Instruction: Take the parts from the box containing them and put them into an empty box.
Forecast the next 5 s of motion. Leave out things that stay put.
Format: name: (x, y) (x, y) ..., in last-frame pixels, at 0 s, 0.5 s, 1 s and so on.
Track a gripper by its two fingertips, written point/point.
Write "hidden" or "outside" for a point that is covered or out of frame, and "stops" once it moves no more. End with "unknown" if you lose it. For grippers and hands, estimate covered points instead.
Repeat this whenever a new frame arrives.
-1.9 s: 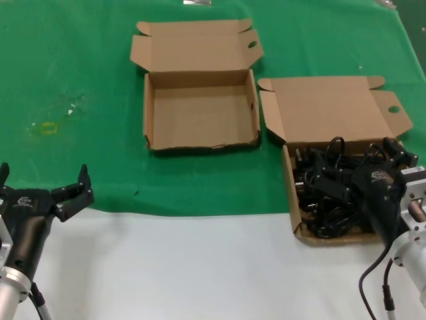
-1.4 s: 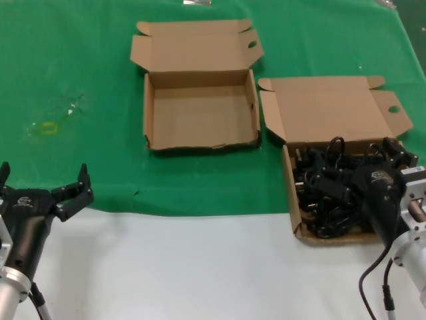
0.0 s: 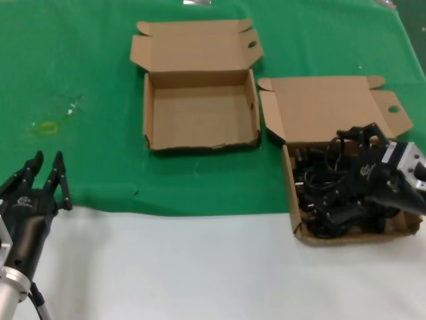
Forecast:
bundled black power cord: (346, 171) (346, 171) (346, 171) (346, 171) (346, 171) (345, 168) (336, 149) (313, 123) (262, 108) (222, 98) (206, 98)
robot's left gripper: (32, 160)/(58, 159) (42, 158)/(49, 158) stops
robot's right gripper: (309, 193)/(340, 135) (361, 216)/(357, 152) (358, 199)/(345, 137) (354, 198)/(344, 145) (349, 193)/(342, 158) (342, 181)/(339, 166) (338, 158)/(337, 148) (310, 128)/(309, 118) (256, 107)/(255, 97) (216, 105)/(215, 96) (199, 105)/(199, 96)

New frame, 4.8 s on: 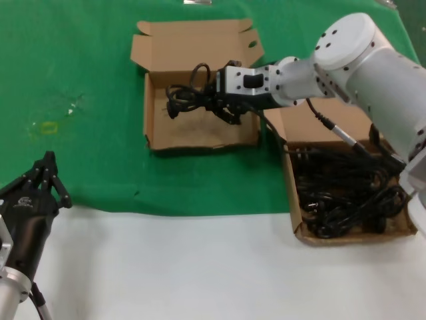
bundled black power cord: (208, 96) (204, 101) (207, 114) (209, 119) stops
robot's left gripper: (43, 158)/(48, 158) (43, 158)/(48, 158) (43, 158)/(48, 158) (43, 158)/(48, 158) (41, 158)/(51, 158) (32, 160)/(58, 159) (14, 165)/(73, 163) (6, 168)/(78, 166) (3, 170)/(80, 168) stops
robot's right gripper: (204, 104)/(204, 95) (197, 108)/(197, 99) (201, 110)/(201, 98) (199, 111)/(199, 86) (193, 131)/(195, 85) (168, 165)/(186, 112) (168, 174)/(203, 125) (202, 168)/(250, 132) (263, 160)/(320, 138) (316, 156)/(381, 142) (317, 156)/(381, 143)

